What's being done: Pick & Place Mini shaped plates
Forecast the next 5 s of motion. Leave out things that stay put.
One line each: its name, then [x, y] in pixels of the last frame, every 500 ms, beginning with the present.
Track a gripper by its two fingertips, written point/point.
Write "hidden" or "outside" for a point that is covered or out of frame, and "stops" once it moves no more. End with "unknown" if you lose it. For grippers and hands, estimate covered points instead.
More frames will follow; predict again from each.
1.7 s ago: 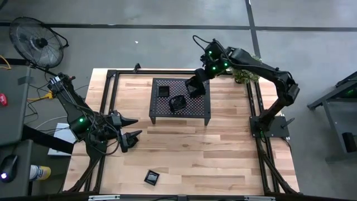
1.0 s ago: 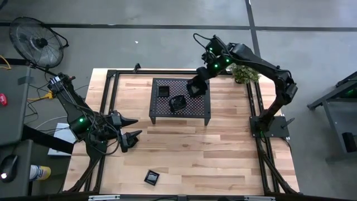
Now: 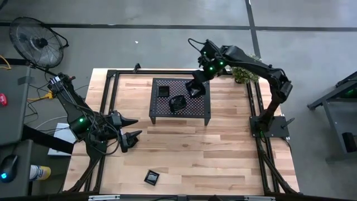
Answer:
robot's left gripper: [138, 121]/[142, 130] [138, 121]/[142, 130] [138, 121]/[142, 130] [138, 121]/[142, 130] [139, 123]/[142, 133] [140, 123]/[144, 131] [131, 124]/[136, 132] [126, 127]/[130, 135] [123, 129]/[131, 134] [122, 133]/[129, 138] [123, 136]/[129, 140]
robot's right gripper: [198, 83]/[198, 83] [198, 83]/[199, 83] [198, 83]/[200, 83] [199, 82]/[202, 82] [205, 75]/[208, 75] [214, 84]/[215, 81] [213, 104]/[215, 101] [205, 129]/[205, 124] [208, 135]/[208, 129] [209, 136]/[208, 130] [209, 138]/[208, 132]

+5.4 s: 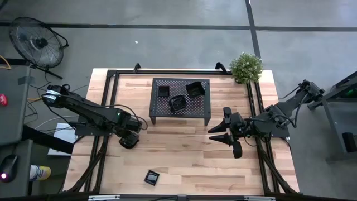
black rounded mini plate: [129, 141] [131, 143] [133, 143] [146, 133] [159, 123] [170, 111] [178, 100] stops
robot's left gripper: [124, 137]/[127, 140] [125, 140]/[125, 140] [127, 140]/[127, 140] [133, 138]/[133, 138] [151, 121]/[151, 121] [163, 112]/[163, 112] [171, 103]/[171, 103] stops

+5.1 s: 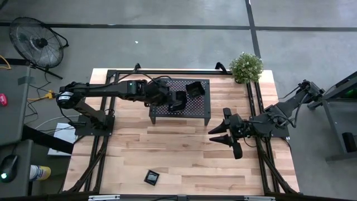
robot's left gripper: [170, 101]/[170, 101] [170, 101]/[170, 101] [169, 101]/[170, 101] [168, 101]/[170, 101] [165, 98]/[170, 99] [158, 117]/[163, 120] [148, 141]/[153, 143] [141, 162]/[147, 164] [144, 172]/[149, 174] stops

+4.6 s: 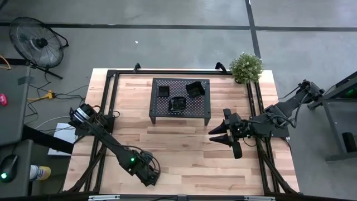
black square mini plate: [152, 178] [152, 178] [152, 178] [151, 178] [151, 177] [152, 172] [158, 159] [164, 140] [166, 121] [168, 110] [169, 106]
robot's left gripper: [145, 174]/[150, 176] [145, 173]/[150, 175] [145, 174]/[150, 176] [147, 175]/[149, 176] [148, 176]/[148, 176] [149, 171]/[149, 171] [155, 158]/[155, 158] [160, 138]/[160, 138] [161, 118]/[161, 118] [164, 107]/[164, 107] [164, 106]/[164, 106]

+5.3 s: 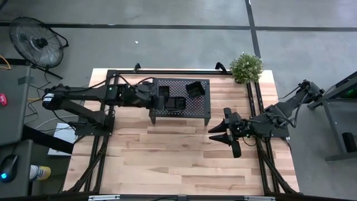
black square mini plate: [169, 103] [168, 93] [164, 88] [163, 88] [163, 90] stops
robot's left gripper: [165, 101]/[165, 101] [164, 92]/[164, 92] [159, 87]/[159, 87] [159, 86]/[159, 86] [159, 88]/[159, 88] [159, 89]/[159, 89] [158, 89]/[160, 88] [156, 87]/[158, 87] [151, 91]/[153, 93] [152, 113]/[152, 115] [147, 118]/[146, 120]
robot's right gripper: [209, 138]/[208, 133] [209, 138]/[208, 133] [209, 138]/[208, 133] [209, 138]/[208, 132] [209, 138]/[208, 132] [209, 138]/[208, 132] [209, 138]/[208, 133] [212, 136]/[211, 131] [223, 121]/[223, 116] [220, 117]/[220, 114] [216, 111]/[215, 109]

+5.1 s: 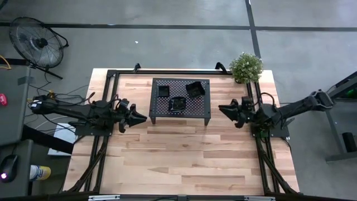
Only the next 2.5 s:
robot's left gripper: [147, 118]/[146, 120] [144, 113]/[143, 115] [144, 110]/[143, 112] stops
robot's right gripper: [218, 109]/[217, 107] [227, 107]/[226, 105] [227, 104]/[227, 102] [223, 106]/[223, 104] stops

